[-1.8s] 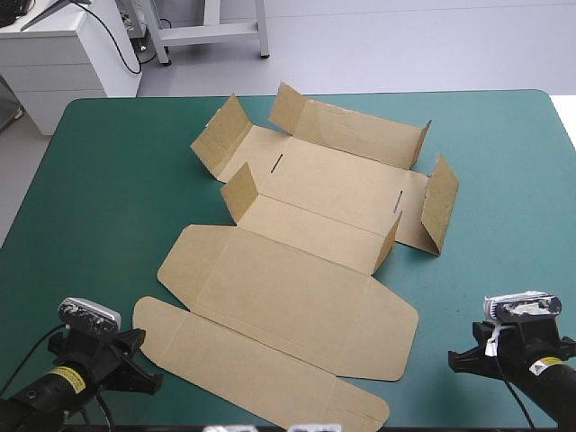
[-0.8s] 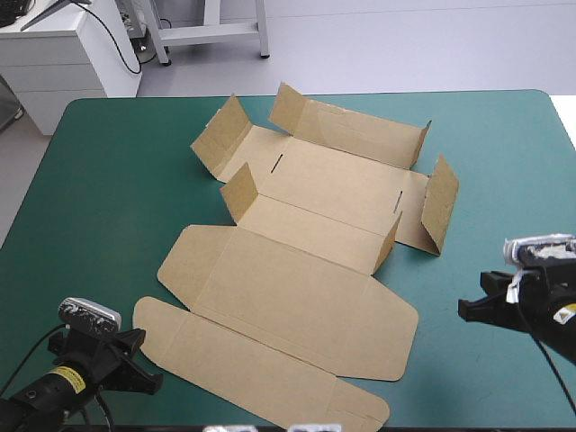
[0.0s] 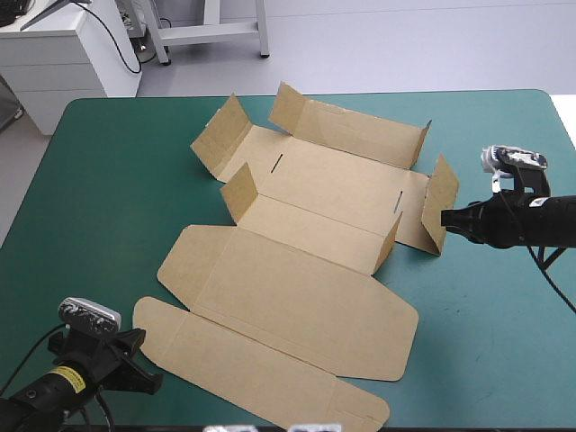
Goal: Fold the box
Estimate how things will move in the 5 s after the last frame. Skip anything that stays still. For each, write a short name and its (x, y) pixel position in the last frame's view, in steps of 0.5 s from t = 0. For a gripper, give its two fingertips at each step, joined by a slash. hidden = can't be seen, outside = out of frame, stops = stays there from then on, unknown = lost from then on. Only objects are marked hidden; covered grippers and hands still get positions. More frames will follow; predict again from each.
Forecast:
brown cardboard box: (298, 259) (298, 259) (298, 259) (300, 261) (312, 271) (325, 279) (337, 276) (328, 277) (320, 292) (315, 300) (311, 304)
right gripper: (447, 225)/(447, 222) (402, 221)/(405, 215) (393, 227)/(400, 222) (387, 232)/(396, 229) (392, 236)/(399, 234) (398, 237)/(401, 235) (396, 221)/(400, 219) (369, 204)/(371, 201) (338, 207)/(339, 203) (319, 208)/(320, 205) (314, 210)/(315, 206)

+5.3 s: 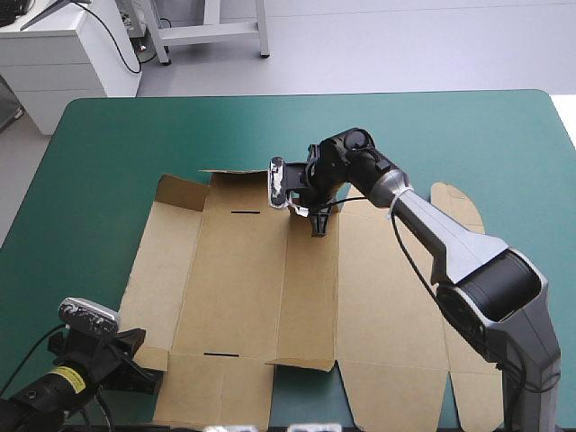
left gripper: (141, 334)/(141, 334) (141, 334)/(141, 334) (141, 333)/(141, 333) (141, 333)/(141, 333) (132, 319)/(133, 319) (119, 277)/(121, 278) (123, 225)/(124, 227) (122, 225)/(123, 229) (131, 224)/(133, 242) (136, 233)/(145, 254) (142, 261)/(153, 280)
right gripper: (315, 212)/(316, 208) (315, 213)/(317, 188) (357, 150)/(364, 132) (423, 136)/(436, 123) (487, 186)/(504, 179) (495, 261)/(509, 256) (486, 270)/(496, 264) stops

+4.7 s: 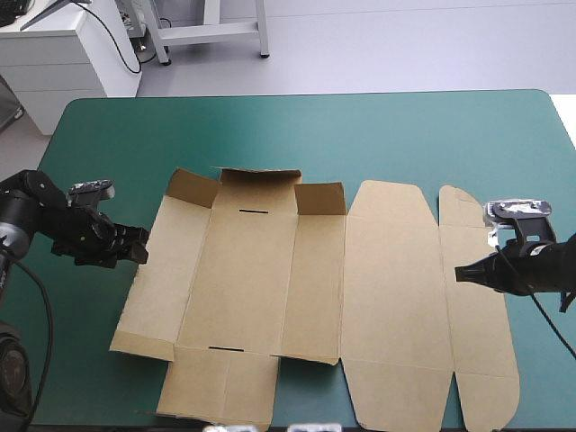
brown cardboard box: (318, 302) (318, 302) (318, 302) (316, 298) (312, 290) (311, 283) (315, 278) (319, 279) (323, 285) (326, 290) (325, 291)
left gripper: (139, 239)/(147, 259) (144, 275)/(157, 294) (166, 281)/(173, 288) (174, 271)/(177, 274) (170, 252)/(173, 254) (187, 222)/(190, 224) (233, 177)/(235, 179) (261, 161)/(263, 163) (275, 166)/(278, 167) (289, 170)/(293, 171) (292, 173)/(295, 174)
right gripper: (484, 269)/(491, 264) (484, 270)/(491, 265) (484, 271)/(491, 265) (484, 271)/(491, 266) (484, 271)/(491, 266) (483, 271)/(490, 266) (482, 271)/(489, 266) (481, 271)/(488, 266) (479, 272)/(487, 267) (478, 273)/(485, 268) (475, 262)/(481, 257)

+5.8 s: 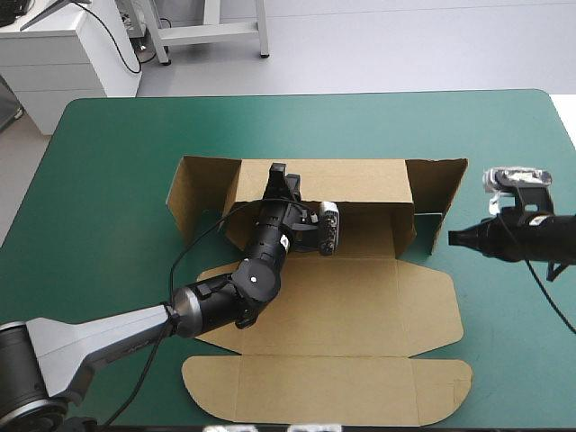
left gripper: (292, 177)/(295, 178) (292, 177)/(295, 178) (291, 177)/(295, 178) (289, 176)/(293, 177) (289, 176)/(293, 177) (289, 176)/(293, 177) (288, 176)/(292, 177) (285, 175)/(289, 176) (281, 175)/(286, 176) (278, 175)/(282, 176) (289, 188)/(295, 187)
right gripper: (470, 241)/(473, 237) (450, 198)/(453, 195) (430, 157)/(433, 155) (429, 177)/(432, 175) (418, 209)/(419, 206) (409, 229)/(410, 225) (397, 233)/(397, 229) (387, 222)/(387, 219) (384, 214)/(385, 210) (382, 206)/(384, 202) (382, 204)/(384, 201)

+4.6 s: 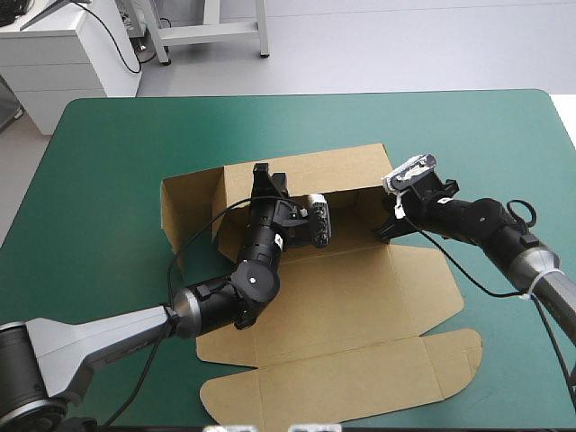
brown cardboard box: (320, 291) (321, 292) (323, 293) (324, 293) (331, 298) (332, 299) (327, 293) (323, 286) (318, 280) stops
left gripper: (277, 175)/(282, 175) (291, 190)/(297, 189) (306, 206)/(312, 203) (318, 221)/(326, 216) (203, 166)/(207, 164) (99, 131)/(101, 132) (90, 145)/(91, 147) (92, 159)/(94, 160) (95, 173)/(96, 174) (96, 176)/(96, 178) (96, 177)/(97, 179)
right gripper: (382, 204)/(383, 201) (382, 204)/(384, 201) (382, 204)/(384, 201) (383, 204)/(384, 201) (392, 208)/(394, 205) (398, 210)/(399, 207) (392, 194)/(396, 191) (387, 174)/(393, 171) (381, 155)/(390, 151) (370, 167)/(390, 162) (365, 175)/(389, 168)

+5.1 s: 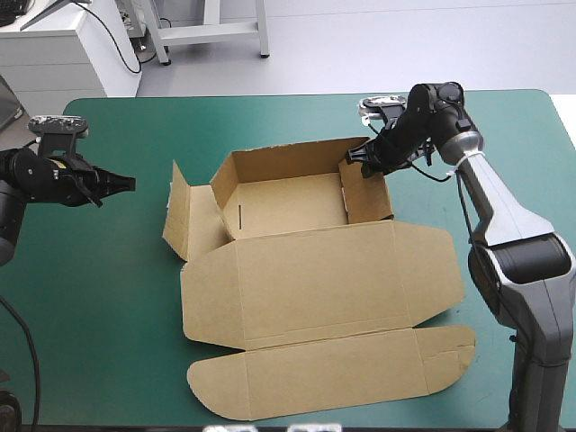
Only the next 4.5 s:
brown cardboard box: (318, 279) (318, 279) (326, 283) (330, 228) (316, 204) (305, 196) (301, 197) (304, 200) (295, 227) (286, 239)
left gripper: (96, 177)/(97, 179) (96, 177)/(97, 179) (98, 174)/(99, 176) (133, 154)/(133, 157) (155, 130)/(155, 134) (173, 124)/(173, 127) (193, 142)/(193, 146) (196, 154)/(196, 159) (194, 177)/(195, 182) (190, 183)/(191, 187)
right gripper: (364, 175)/(389, 169) (366, 190)/(381, 185) (374, 191)/(380, 189) (410, 141)/(415, 138) (404, 118)/(408, 115) (387, 109)/(392, 107) (373, 108)/(378, 105) (368, 112)/(372, 109) (338, 125)/(342, 122) (322, 131)/(326, 127)

